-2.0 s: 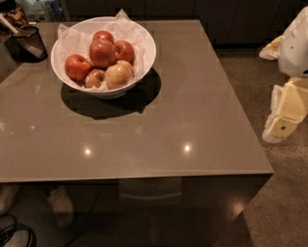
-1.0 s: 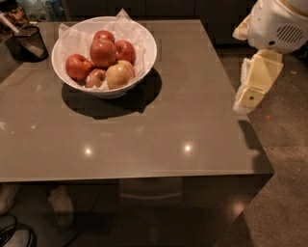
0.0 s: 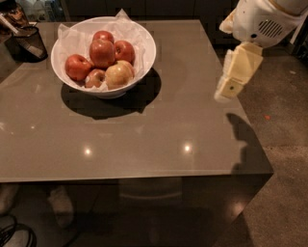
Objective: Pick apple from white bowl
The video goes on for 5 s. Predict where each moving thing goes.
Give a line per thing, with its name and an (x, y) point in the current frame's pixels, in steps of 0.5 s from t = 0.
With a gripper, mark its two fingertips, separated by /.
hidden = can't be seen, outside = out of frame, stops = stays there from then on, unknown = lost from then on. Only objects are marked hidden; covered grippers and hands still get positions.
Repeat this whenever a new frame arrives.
robot gripper: (219, 98)/(221, 28) (197, 82)/(210, 18) (187, 78)/(200, 15) (173, 76)/(187, 14) (151, 71)/(162, 13) (144, 71)/(155, 13) (130, 69)/(141, 13) (123, 68)/(132, 13) (120, 67)/(129, 14) (119, 67)/(127, 16) (118, 66)/(126, 18)

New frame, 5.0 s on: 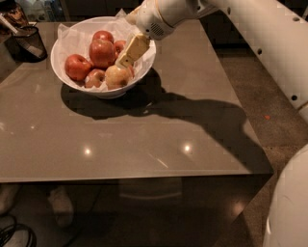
robot gripper: (118, 66)/(126, 18) (117, 67)/(126, 19) (116, 68)/(125, 19) (113, 67)/(123, 24) (110, 65)/(119, 26) (101, 64)/(111, 26) (91, 64)/(102, 26) (84, 60)/(96, 26) (86, 63)/(99, 28) (90, 66)/(104, 29) (91, 67)/(105, 30)

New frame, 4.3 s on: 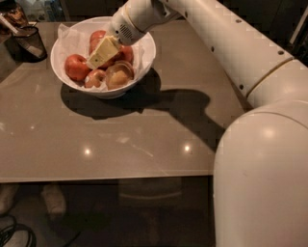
red apple: (102, 53) (102, 53) (102, 53) (102, 53) (102, 53) (102, 53) (102, 52) (103, 51) (103, 52) (103, 51) (103, 47)
robot gripper: (90, 66)/(103, 29) (91, 67)/(105, 30) (92, 67)/(107, 31) (94, 67)/(109, 31) (98, 65)/(111, 31) (97, 64)/(109, 32) (96, 63)/(107, 36) (96, 62)/(105, 39) (96, 63)/(105, 40) (96, 62)/(104, 39) (97, 59)/(104, 36)

